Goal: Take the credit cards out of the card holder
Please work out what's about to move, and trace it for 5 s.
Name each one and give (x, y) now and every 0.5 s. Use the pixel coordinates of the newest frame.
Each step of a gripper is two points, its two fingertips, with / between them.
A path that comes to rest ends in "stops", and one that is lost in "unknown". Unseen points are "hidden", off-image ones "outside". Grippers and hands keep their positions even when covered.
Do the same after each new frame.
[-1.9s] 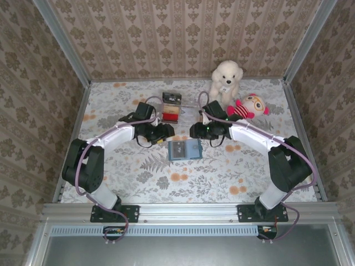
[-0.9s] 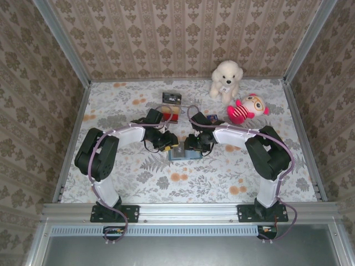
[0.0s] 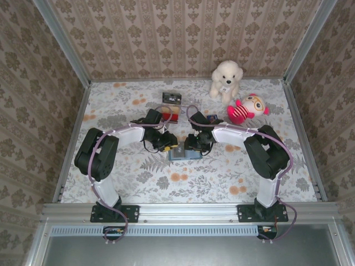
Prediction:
black credit card: (179, 150) (179, 150) (179, 150) (180, 150) (181, 150) (181, 149) (181, 149) (181, 149) (182, 149) (187, 148) (188, 148)
robot's left gripper: (172, 148)/(177, 146) (172, 149)/(177, 146) (172, 149)/(177, 147) (174, 149)/(177, 147) (174, 148)/(176, 147) (172, 149)/(175, 148) (172, 149)/(175, 148) (174, 150)/(176, 149) (176, 149)/(178, 148) (184, 146)/(189, 143) (186, 146)/(194, 142)
robot's right gripper: (188, 148)/(195, 150) (188, 149)/(195, 150) (188, 149)/(195, 150) (186, 150)/(193, 151) (187, 150)/(194, 151) (187, 150)/(194, 151) (187, 150)/(194, 151) (187, 150)/(194, 151) (189, 149)/(197, 150) (197, 138)/(209, 140) (203, 136)/(215, 140)

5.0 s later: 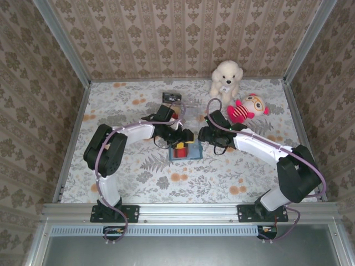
black credit card: (188, 148) (192, 149) (192, 149) (192, 149) (192, 149) (192, 149) (189, 148) (182, 144) (176, 126) (176, 110) (175, 103)
robot's left gripper: (186, 146)/(194, 142) (187, 144)/(195, 139) (181, 147)/(185, 145) (183, 147)/(187, 145) (183, 149)/(186, 147) (185, 147)/(187, 146) (184, 147)/(184, 147) (176, 143)/(177, 143) (171, 125)/(171, 125) (171, 109)/(171, 109) (169, 103)/(169, 103)
robot's right gripper: (203, 136)/(215, 140) (202, 136)/(213, 139) (193, 145)/(199, 146) (193, 146)/(198, 148) (193, 147)/(197, 148) (193, 147)/(197, 148) (193, 147)/(197, 148) (192, 146)/(197, 148) (181, 128)/(192, 133) (182, 109)/(186, 117) (179, 103)/(180, 108)

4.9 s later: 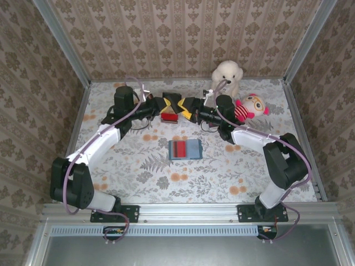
black credit card: (175, 103) (174, 101) (174, 104) (170, 95) stops
robot's left gripper: (169, 104)/(169, 104) (167, 102)/(167, 102) (146, 119)/(155, 110) (129, 127)/(143, 118) (129, 130)/(144, 121) (131, 133)/(145, 124) (132, 133)/(146, 124) (134, 133)/(148, 124) (135, 134)/(149, 125) (136, 134)/(149, 125) (142, 135)/(157, 128)
robot's right gripper: (179, 103)/(180, 109) (179, 103)/(179, 104) (180, 106)/(180, 106) (176, 95)/(176, 95) (172, 96)/(173, 96) (175, 92)/(175, 92) (174, 93)/(174, 93) (174, 94)/(174, 94) (175, 97)/(175, 96) (175, 101)/(177, 93) (180, 95)/(187, 87)

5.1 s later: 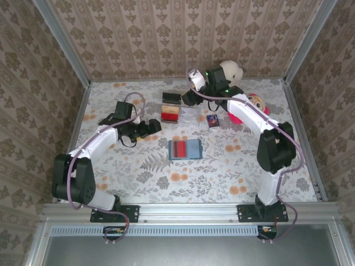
robot's left gripper: (145, 136)/(160, 130) (165, 144)/(177, 140) (169, 144)/(175, 142) (174, 147)/(177, 146) (173, 149)/(175, 148) stops
robot's right gripper: (182, 97)/(191, 90) (194, 124)/(205, 123) (185, 143)/(191, 144) (186, 148)/(190, 150) (183, 148)/(186, 149) (184, 149)/(186, 150) (184, 150)/(185, 150) (185, 150)/(185, 150) (184, 150)/(186, 151) (184, 151)/(185, 152) (182, 150)/(183, 151)

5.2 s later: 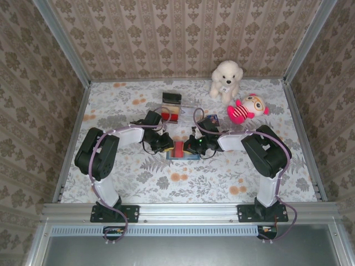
red credit card: (177, 149) (178, 149) (179, 149) (180, 149) (183, 149) (183, 137) (179, 120) (178, 112) (177, 110) (176, 108) (172, 107)
robot's left gripper: (171, 149)/(173, 148) (171, 148)/(175, 145) (174, 147)/(177, 146) (173, 150)/(176, 149) (173, 149)/(176, 148) (169, 133)/(177, 129) (170, 114)/(175, 110) (178, 107)/(179, 106) (177, 108)/(177, 107) (173, 103)/(173, 103) (169, 103)/(169, 102)
robot's right gripper: (183, 150)/(183, 150) (185, 150)/(185, 150) (184, 149)/(186, 151) (182, 150)/(184, 151) (186, 150)/(186, 150) (190, 140)/(190, 140) (183, 116)/(183, 116) (184, 112)/(184, 112) (180, 110)/(182, 112) (177, 107)/(178, 109) (176, 111)/(176, 111)

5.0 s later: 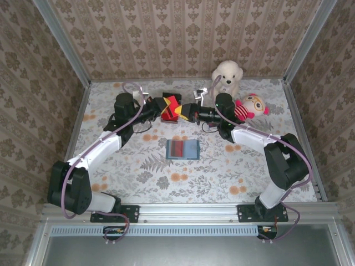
red credit card: (172, 107) (174, 108) (171, 105) (171, 108) (170, 111) (169, 114) stops
robot's left gripper: (169, 103)/(169, 102) (145, 126)/(157, 116) (132, 135)/(146, 126) (132, 140)/(147, 131) (135, 142)/(149, 133) (137, 145)/(151, 135) (138, 145)/(151, 135) (139, 145)/(153, 136) (141, 145)/(155, 136) (150, 146)/(162, 140) (165, 149)/(171, 147)
robot's right gripper: (176, 111)/(176, 111) (178, 112)/(178, 112) (177, 109)/(177, 109) (174, 114)/(174, 114) (173, 115)/(173, 115) (175, 115)/(175, 115) (174, 117)/(174, 117) (173, 117)/(174, 115) (173, 115)/(174, 112) (178, 111)/(182, 107) (194, 136)/(201, 137)

